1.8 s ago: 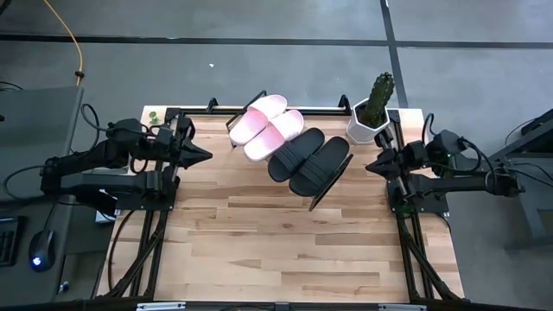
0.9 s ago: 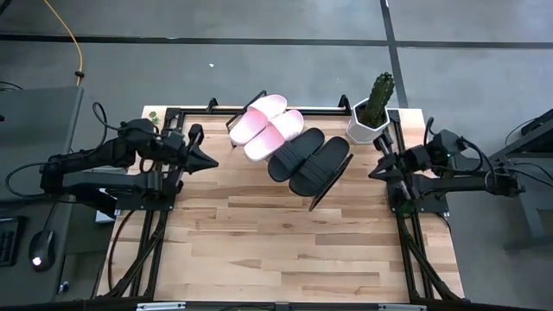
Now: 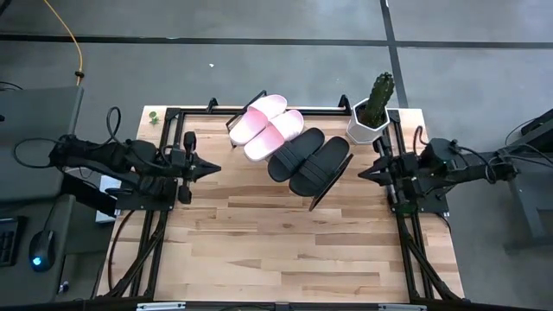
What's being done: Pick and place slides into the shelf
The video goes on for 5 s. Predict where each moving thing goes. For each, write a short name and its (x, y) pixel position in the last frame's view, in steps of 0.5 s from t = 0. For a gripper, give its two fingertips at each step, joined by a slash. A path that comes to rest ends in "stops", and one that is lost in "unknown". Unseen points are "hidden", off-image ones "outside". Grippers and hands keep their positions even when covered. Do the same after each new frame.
robot's left gripper: (221, 169)/(221, 169) (225, 174)/(225, 174) (223, 174)/(223, 174) (225, 180)/(225, 181) (227, 184)/(227, 184) (223, 186)/(223, 186) (218, 185)/(218, 185) (221, 184)/(221, 184) stops
robot's right gripper: (357, 176)/(357, 176) (353, 179)/(353, 179) (361, 178)/(361, 178) (362, 181)/(362, 181) (360, 183)/(360, 183) (358, 186)/(358, 186) (356, 187)/(356, 187) (351, 187)/(351, 187) (344, 188)/(344, 188) stops

